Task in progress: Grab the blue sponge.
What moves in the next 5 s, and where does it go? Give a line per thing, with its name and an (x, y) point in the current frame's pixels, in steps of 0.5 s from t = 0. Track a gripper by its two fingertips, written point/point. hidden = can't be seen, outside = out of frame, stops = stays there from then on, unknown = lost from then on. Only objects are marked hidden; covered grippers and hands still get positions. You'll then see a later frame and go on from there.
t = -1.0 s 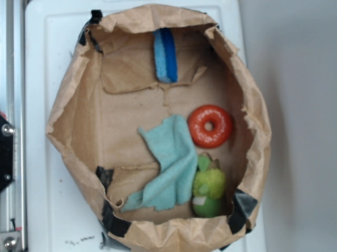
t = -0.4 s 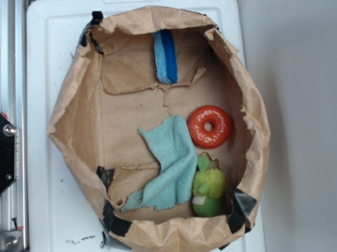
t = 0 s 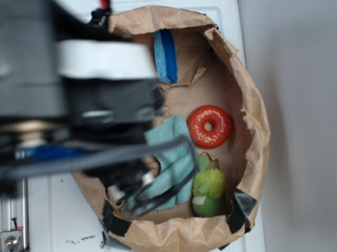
blue sponge: (165, 56) hidden hidden (165, 56) (165, 56) hidden hidden (171, 56) (180, 57) (173, 58) (140, 68)
red toy donut: (210, 127) (210, 127) (210, 127) (210, 127) (210, 127) (210, 127) (210, 127) (210, 127) (210, 127) (208, 126) (200, 123)
black robot gripper: (108, 92)/(124, 150) (164, 62)/(189, 109) (155, 46)/(188, 82) (149, 47)/(188, 75) (145, 51)/(190, 72) (145, 54)/(191, 74) (149, 57)/(192, 80) (156, 62)/(190, 80) (166, 67)/(187, 76) (159, 66)/(180, 76) (123, 71)/(144, 88)

